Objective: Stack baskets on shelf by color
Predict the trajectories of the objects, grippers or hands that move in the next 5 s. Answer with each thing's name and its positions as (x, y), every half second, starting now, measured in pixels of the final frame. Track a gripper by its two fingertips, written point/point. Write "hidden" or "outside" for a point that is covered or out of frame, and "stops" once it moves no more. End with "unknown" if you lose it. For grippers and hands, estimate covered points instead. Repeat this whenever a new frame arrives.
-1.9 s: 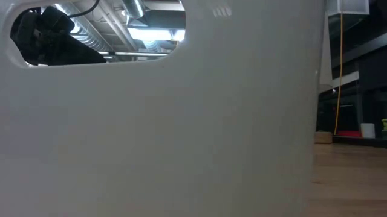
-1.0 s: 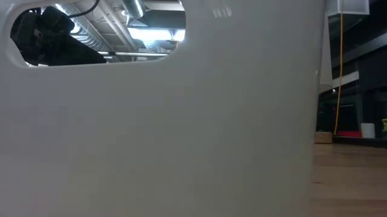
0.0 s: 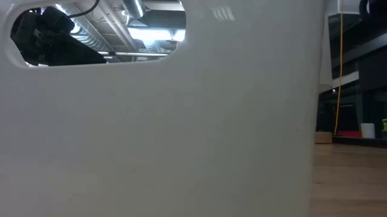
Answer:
black slotted basket: hidden (386, 133) (358, 139) (358, 139) (353, 139) (334, 137) hidden hidden hidden (305, 121) (303, 127)
robot's left gripper: (106, 60)/(103, 58) (106, 60)/(103, 58) (106, 60)/(103, 58) (106, 60)/(103, 58) (106, 60)/(103, 58) (106, 60)/(103, 58) (105, 40)/(102, 36) (105, 40)/(102, 36) (105, 40)/(102, 36) (105, 43)/(102, 39) (105, 43)/(102, 39)
robot's right gripper: outside outside (271, 76)/(263, 83) outside outside (307, 141)/(304, 141) (262, 102)/(261, 104) (231, 72)/(229, 76) (227, 110)/(227, 110) (269, 130)/(267, 127) (266, 92)/(262, 92)

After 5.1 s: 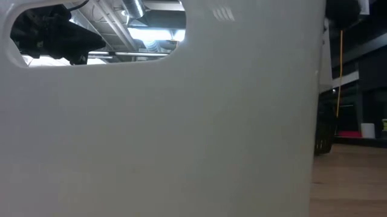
black slotted basket: (302, 128) (302, 128) (302, 128) (302, 128) (306, 129) hidden hidden (151, 20) (160, 45) (166, 59) hidden
robot's right gripper: (270, 83)/(265, 86) (313, 80)/(303, 86) (313, 114)/(302, 116) (312, 129)/(302, 128) (309, 138)/(309, 138) (260, 48)/(260, 48) outside (154, 33)/(154, 33) (163, 56)/(163, 56) (161, 62)/(162, 62) (157, 59)/(160, 60)

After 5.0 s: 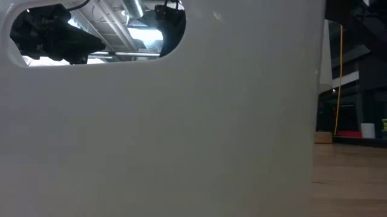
robot's left gripper: (105, 46)/(102, 42) (106, 45)/(103, 42) (111, 47)/(111, 44) (134, 8)/(135, 7) (165, 59)/(166, 59) (151, 74)/(153, 74) (159, 61)/(160, 61) (198, 66)/(200, 66) (196, 66)/(198, 66) (188, 68)/(190, 68) (189, 66)/(190, 67)
robot's right gripper: (157, 59)/(160, 60) (170, 37)/(172, 37) outside outside (304, 25)/(299, 31) (311, 26)/(305, 32) stops

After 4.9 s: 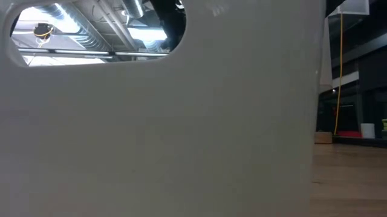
robot's left gripper: (189, 67)/(191, 67) (185, 46)/(187, 47) (132, 94)/(132, 95) (136, 96)/(134, 96) (150, 99)/(146, 97) (144, 115)/(139, 115) (150, 128)/(146, 129) (148, 130)/(143, 131) (148, 130)/(144, 131) (154, 129)/(154, 129) (179, 77)/(179, 77)
robot's right gripper: (309, 25)/(303, 31) (309, 25)/(303, 31) (349, 42)/(340, 48) (377, 54)/(365, 60) (377, 54)/(365, 61) (378, 55)/(366, 61) (377, 55)/(366, 61) (350, 54)/(341, 59) (328, 51)/(321, 54) stops

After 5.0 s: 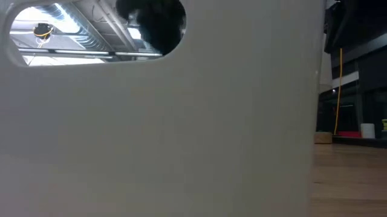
black slotted basket: hidden hidden (172, 14) (166, 25) (160, 36) (156, 41) (145, 38) (153, 46) (158, 55) (154, 59) (154, 72)
robot's left gripper: (179, 77)/(179, 77) (180, 14)/(180, 14) (170, 4)/(170, 4) (162, 20)/(162, 20) (150, 33)/(150, 33) (157, 23)/(157, 23) (130, 39)/(130, 39) (157, 52)/(157, 52) (156, 56)/(156, 56) (153, 58)/(153, 58) (153, 59)/(153, 59)

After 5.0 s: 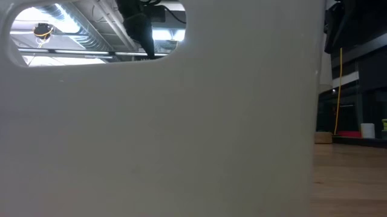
robot's left gripper: (153, 59)/(153, 59) (159, 34)/(159, 33) (147, 61)/(148, 62) (155, 40)/(155, 39) (90, 90)/(89, 89) (144, 132)/(145, 131) (205, 52)/(206, 50) (3, 51)/(1, 50) outside outside (106, 131)/(106, 131)

